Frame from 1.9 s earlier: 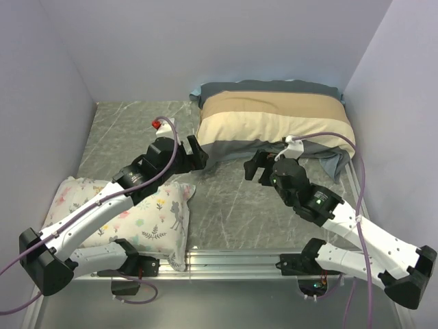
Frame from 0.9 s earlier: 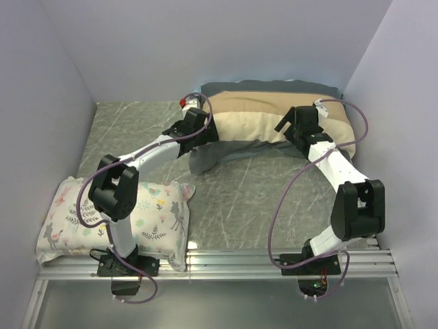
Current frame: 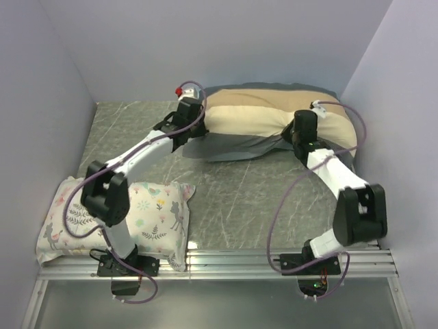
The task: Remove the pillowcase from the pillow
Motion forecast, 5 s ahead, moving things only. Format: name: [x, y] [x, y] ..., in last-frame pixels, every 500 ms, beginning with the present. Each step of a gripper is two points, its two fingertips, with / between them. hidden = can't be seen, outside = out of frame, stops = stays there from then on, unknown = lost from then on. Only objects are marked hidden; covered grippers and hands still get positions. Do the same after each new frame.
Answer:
blue-grey and tan pillowcase: [271, 123] [277, 140] [269, 149] [261, 152] [263, 142] [240, 132] [222, 128] [220, 128] [217, 129] [213, 130] [211, 131]
robot's left gripper: [205, 128]/[205, 128] [194, 94]/[197, 93] [188, 104]/[208, 99] [203, 133]/[225, 133] [221, 155]/[225, 155] [182, 121]/[182, 121] [158, 119]/[174, 112] [214, 114]/[237, 113] [224, 133]/[233, 133] [186, 126]/[186, 126] [192, 134]/[192, 134]
robot's right gripper: [286, 129]/[286, 129] [291, 100]/[291, 100] [262, 119]/[262, 119] [266, 97]/[280, 106] [288, 106]/[307, 116] [274, 125]/[291, 133] [267, 133]/[285, 140] [264, 146]/[264, 146] [263, 151]/[263, 151] [271, 149]/[271, 149] [258, 145]/[265, 146]

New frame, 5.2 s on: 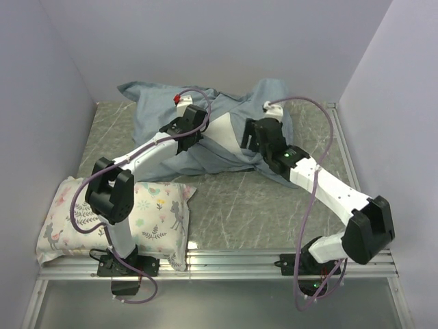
blue-grey and tan pillowcase: [211, 132] [211, 132] [210, 133] [207, 133] [202, 133] [197, 134] [196, 132] [197, 130] [197, 128] [188, 127] [186, 126]
white pillow: [214, 130] [214, 130] [215, 131] [214, 132] [209, 132] [205, 132] [203, 130] [203, 128] [202, 126] [194, 125] [192, 124]
robot's left gripper: [193, 135]/[193, 135] [193, 136]/[193, 136] [192, 138]/[192, 138] [202, 125]/[209, 124] [225, 118]/[246, 120] [245, 127]/[268, 130] [237, 136]/[259, 138] [245, 131]/[245, 131] [237, 122]/[237, 122] [226, 119]/[226, 119] [222, 118]/[222, 118]
robot's right gripper: [244, 137]/[262, 139] [243, 132]/[253, 132] [286, 139]/[287, 139] [271, 141]/[271, 141] [268, 142]/[268, 142] [268, 142]/[268, 142] [265, 143]/[265, 143] [255, 142]/[263, 145] [255, 154]/[255, 154] [255, 157]/[255, 157] [253, 160]/[254, 160]

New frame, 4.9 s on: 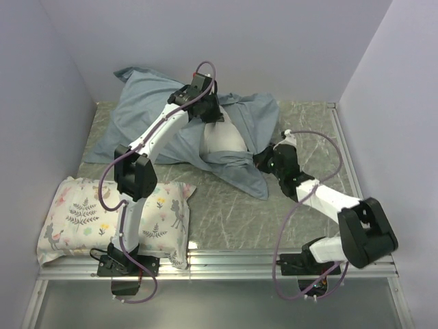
blue-grey and tan pillowcase: [187, 128] [178, 116] [178, 119] [178, 118] [180, 115] [180, 118] [180, 121] [180, 131] [175, 138] stops
white pillow: [193, 125] [183, 112] [184, 116] [184, 115] [183, 112] [184, 115] [186, 118] [188, 129] [188, 140] [189, 142] [191, 146]
robot's left gripper: [222, 119]/[222, 119] [210, 98]/[210, 98] [213, 104]/[213, 104] [211, 103]/[211, 103] [200, 94]/[200, 94] [205, 100]/[205, 100] [208, 104]/[208, 104] [211, 111]/[211, 111] [221, 152]/[221, 152] [223, 152]/[223, 152] [214, 160]/[214, 160]
robot's right gripper: [254, 158]/[254, 158] [242, 173]/[254, 175] [235, 153]/[253, 154] [250, 162]/[250, 162] [259, 166]/[261, 166] [238, 131]/[256, 134] [239, 146]/[243, 146] [258, 156]/[258, 156] [252, 150]/[269, 154] [238, 146]/[250, 146] [268, 127]/[269, 127]

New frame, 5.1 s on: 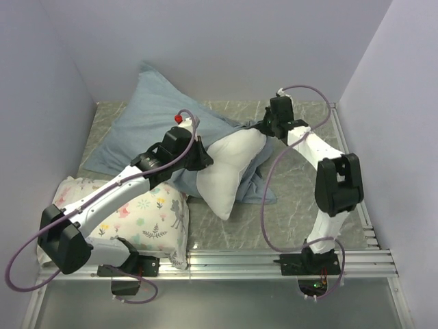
blue-grey and tan pillowcase: [172, 140] [172, 143] [180, 142] [189, 142] [193, 141] [195, 141] [199, 143] [199, 141] [199, 139] [191, 135] [187, 138]
white pillow: [191, 147] [192, 147] [200, 139] [207, 133] [211, 133] [214, 134] [223, 135] [223, 134] [223, 131] [225, 126] [231, 127]
robot's left gripper: [212, 161]/[212, 161] [210, 150]/[210, 150] [219, 132]/[219, 132] [237, 120]/[237, 120] [243, 120]/[243, 120] [241, 122]/[249, 120] [161, 115]/[180, 107] [147, 133]/[164, 124] [149, 120]/[149, 120] [122, 118]/[122, 118] [119, 119]/[119, 119]
robot's right gripper: [260, 129]/[261, 129] [239, 118]/[251, 124] [273, 91]/[284, 101] [250, 147]/[266, 152] [245, 148]/[260, 153] [259, 147]/[259, 147] [275, 146]/[276, 146] [274, 143]/[276, 144] [273, 137]/[275, 138] [289, 125]/[290, 126] [300, 121]/[302, 122]

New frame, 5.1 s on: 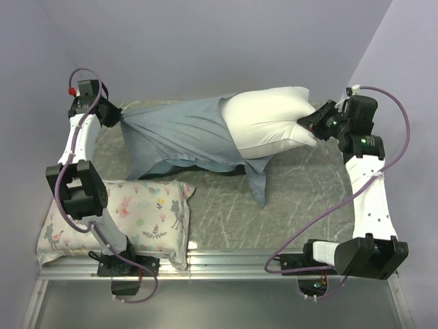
blue-grey and tan pillowcase: [186, 139] [203, 141] [203, 141] [199, 140] [187, 139] [175, 139] [174, 139] [173, 139] [175, 139] [177, 140] [180, 139]
white pillow: [233, 127] [237, 127] [237, 127] [233, 126] [223, 125] [218, 124] [220, 128] [220, 141] [223, 150] [223, 151] [226, 147]
robot's left gripper: [120, 118]/[120, 118] [159, 121]/[177, 115] [184, 157]/[203, 156] [188, 159]/[188, 159] [142, 139]/[142, 139] [135, 143]/[135, 143] [134, 141]/[134, 141] [122, 151]/[131, 141] [163, 102]/[183, 98] [202, 115]/[209, 116] [163, 111]/[163, 111]
robot's right gripper: [300, 120]/[301, 122] [303, 119]/[305, 120] [301, 119]/[303, 121] [299, 120]/[301, 121] [287, 119]/[289, 120] [286, 120]/[288, 121] [292, 112]/[294, 114] [300, 131]/[314, 141] [261, 126]/[278, 132] [262, 141]/[262, 141] [276, 124]/[276, 124]

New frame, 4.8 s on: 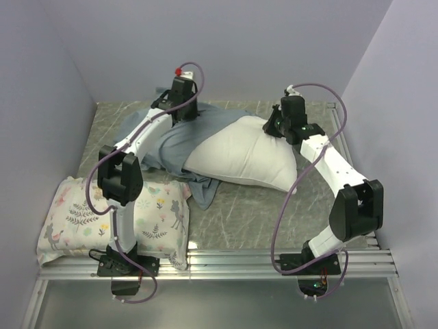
blue-grey and tan pillowcase: [177, 139] [186, 140] [185, 140] [178, 139] [176, 140] [170, 148] [168, 147] [168, 147] [170, 146] [177, 145] [188, 147]
white pillow: [222, 147] [233, 149] [228, 150] [222, 151] [222, 151] [226, 149] [233, 149] [233, 148] [233, 143] [240, 135] [244, 132]
robot's left gripper: [195, 113]/[195, 113] [137, 113]/[137, 113] [191, 102]/[209, 102] [210, 114]/[217, 116] [205, 110]/[205, 110] [166, 104]/[166, 104] [164, 106]/[164, 106] [170, 112]/[170, 112] [170, 113]/[173, 112] [156, 101]/[179, 96] [169, 146]/[191, 142]
robot's right gripper: [266, 128]/[266, 128] [294, 126]/[294, 126] [269, 134]/[269, 134] [261, 139]/[261, 139] [261, 137]/[261, 137] [272, 133]/[272, 133] [281, 134]/[282, 134] [237, 152]/[259, 148] [236, 161]/[236, 161] [241, 121]/[241, 121] [241, 119]/[241, 119]

